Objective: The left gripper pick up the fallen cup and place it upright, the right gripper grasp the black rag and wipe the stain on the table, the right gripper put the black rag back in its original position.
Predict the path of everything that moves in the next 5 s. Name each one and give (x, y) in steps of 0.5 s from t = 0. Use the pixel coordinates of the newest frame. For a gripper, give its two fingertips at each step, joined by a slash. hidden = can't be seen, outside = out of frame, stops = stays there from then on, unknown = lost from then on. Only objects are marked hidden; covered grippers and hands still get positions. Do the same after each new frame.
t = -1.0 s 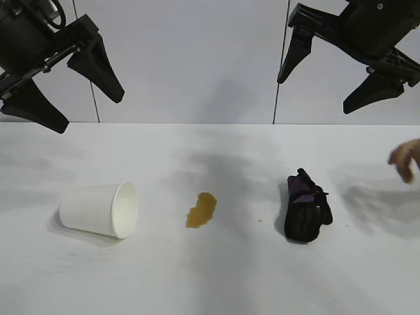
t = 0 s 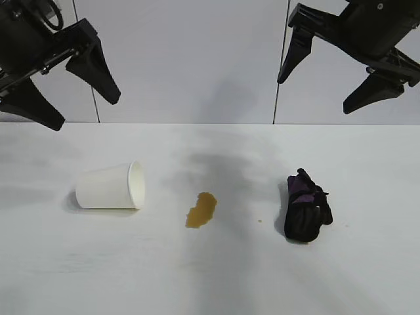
white paper cup: (111, 187) (111, 187) (108, 196) (113, 197) (123, 119) (111, 164) (104, 193) (98, 200) stops
robot's left gripper: (80, 130)/(118, 113) (107, 144)/(112, 168) (120, 193)/(120, 221) (129, 213)/(128, 229) (164, 125)/(163, 136) (135, 161)/(136, 175) (136, 194)/(138, 214) (125, 139)/(137, 144) (82, 128)/(120, 112) (70, 136)/(110, 121) (69, 137)/(110, 123)
robot's right gripper: (292, 91)/(333, 109) (293, 95)/(334, 113) (293, 95)/(334, 113) (293, 95)/(334, 113) (293, 95)/(334, 112) (294, 93)/(335, 110) (295, 93)/(336, 110) (296, 94)/(338, 110) (299, 101)/(342, 115) (299, 174)/(338, 182) (300, 196)/(332, 199)

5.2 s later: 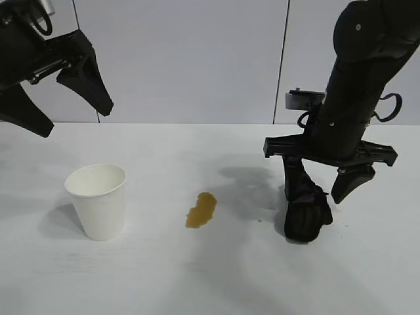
black rag: (306, 208) (303, 207) (254, 196) (208, 196) (238, 192) (242, 197) (252, 212) (338, 217) (365, 224) stops
robot's right gripper: (296, 203)/(327, 205) (296, 218)/(308, 219) (237, 180)/(241, 181) (186, 223)/(190, 222) (237, 200)/(241, 201) (198, 216)/(202, 216) (243, 226)/(248, 226) (335, 233)/(340, 234) (311, 172)/(356, 183) (296, 145)/(339, 162) (295, 142)/(338, 159)

